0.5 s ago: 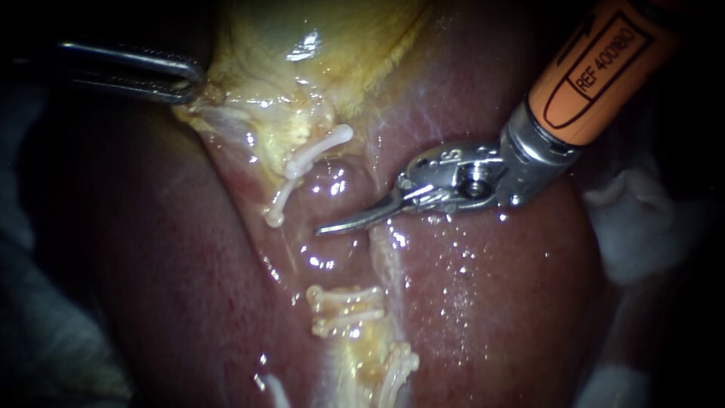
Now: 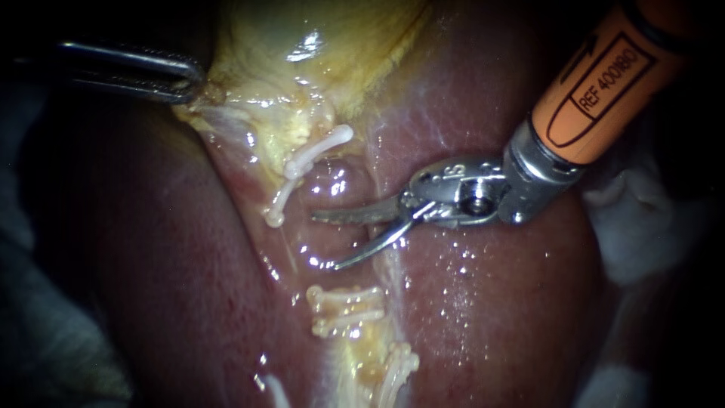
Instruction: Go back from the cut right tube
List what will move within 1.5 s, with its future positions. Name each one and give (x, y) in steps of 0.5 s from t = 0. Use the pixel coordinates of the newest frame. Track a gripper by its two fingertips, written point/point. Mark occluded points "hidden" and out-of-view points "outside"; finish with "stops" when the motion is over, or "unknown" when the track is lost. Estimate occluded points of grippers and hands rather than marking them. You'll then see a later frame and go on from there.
yellow-green gallbladder with clips: (304, 75) (306, 76) (309, 78) (326, 83)
left gripper: (202, 77)/(190, 99) (204, 79)/(193, 100) (209, 80)/(198, 102) (242, 97)/(232, 118)
right gripper: (310, 214)/(333, 269) (402, 203)/(406, 271) (440, 196)/(444, 265) (449, 197)/(454, 265)

